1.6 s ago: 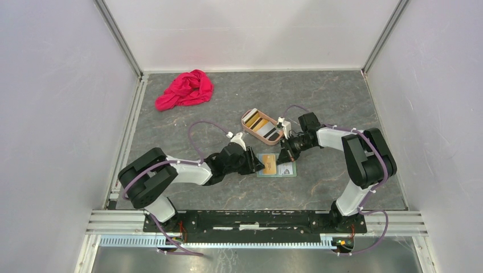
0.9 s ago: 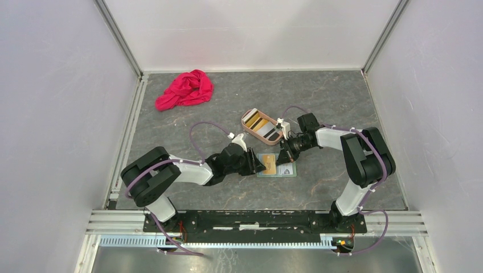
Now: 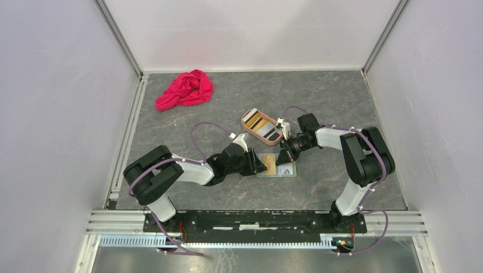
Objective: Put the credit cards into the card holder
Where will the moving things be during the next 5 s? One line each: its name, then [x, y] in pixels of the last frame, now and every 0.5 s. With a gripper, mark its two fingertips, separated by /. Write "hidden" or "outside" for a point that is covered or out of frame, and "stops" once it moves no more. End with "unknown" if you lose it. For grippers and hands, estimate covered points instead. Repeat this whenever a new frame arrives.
robot's left gripper: [261, 169]/[266, 168] [261, 169]/[267, 168] [264, 167]/[269, 167] [266, 167]/[270, 166] [268, 165]/[268, 165] [270, 163]/[271, 163] [274, 164]/[277, 163] [281, 164]/[285, 164] [280, 163]/[284, 163] [260, 142]/[274, 146] [241, 114]/[258, 116]
robot's right gripper: [276, 164]/[276, 164] [276, 164]/[276, 164] [276, 164]/[276, 164] [276, 163]/[276, 163] [277, 162]/[277, 162] [282, 157]/[282, 157] [283, 159]/[283, 159] [284, 158]/[284, 158] [286, 157]/[286, 157] [294, 144]/[294, 143] [288, 147]/[288, 145]

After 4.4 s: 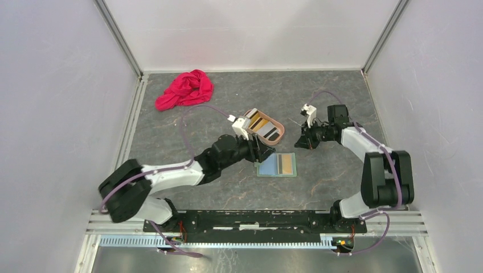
robot's left gripper: [265, 146]/[275, 149] [239, 120]/[255, 122] [248, 91]/[265, 103] [244, 94]/[258, 107] [247, 92]/[260, 104] [248, 103]/[259, 114] [246, 107]/[256, 116] [245, 110]/[254, 119] stops
robot's right gripper: [294, 145]/[295, 144] [288, 148]/[289, 146] [288, 136]/[288, 134] [292, 136]/[293, 134] [295, 141]/[296, 138] stops

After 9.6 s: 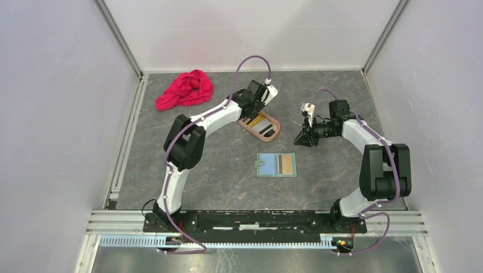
orange card with black stripe: [250, 118] hidden hidden hidden [261, 153] [266, 159] [270, 164] stops
robot's left gripper: [250, 111]/[250, 111] [251, 113]/[251, 113] [253, 110]/[253, 110] [261, 113]/[261, 113] [259, 151]/[259, 151] [270, 162]/[270, 162] stops
robot's right gripper: [294, 143]/[295, 141] [294, 143]/[295, 141] [294, 143]/[295, 141] [294, 141]/[295, 139] [291, 141]/[292, 138] [291, 149]/[291, 149] [291, 154]/[291, 154] [288, 158]/[288, 158] stops

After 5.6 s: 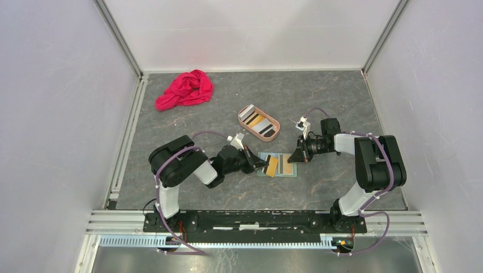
orange card with black stripe: [271, 166] [272, 165] [272, 166] [272, 166] [273, 165] [274, 164] [276, 164] [278, 164] stops
robot's left gripper: [269, 164]/[269, 164] [270, 163]/[270, 163] [269, 164]/[269, 164] [270, 163]/[270, 163] [270, 164]/[270, 164] [272, 162]/[272, 162] [273, 161]/[273, 161] [275, 162]/[275, 162] [274, 161]/[274, 161] [276, 161]/[276, 161] [278, 161]/[278, 161]

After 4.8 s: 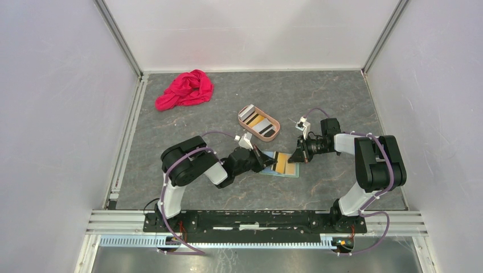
orange card with black stripe: [280, 163] [282, 164] [283, 164] [285, 164] [286, 164] stops
robot's left gripper: [277, 161]/[277, 161] [280, 162]/[280, 162] [280, 162]/[280, 162] [281, 162]/[281, 162] [282, 163]/[282, 163] [284, 164]/[286, 163] [281, 163]/[288, 162] [281, 163]/[289, 163] [281, 163]/[292, 164] [282, 164]/[295, 165] [282, 163]/[296, 165]
robot's right gripper: [288, 160]/[288, 160] [289, 160]/[289, 160] [300, 145]/[300, 145] [306, 163]/[306, 163] [304, 167]/[304, 167] stops

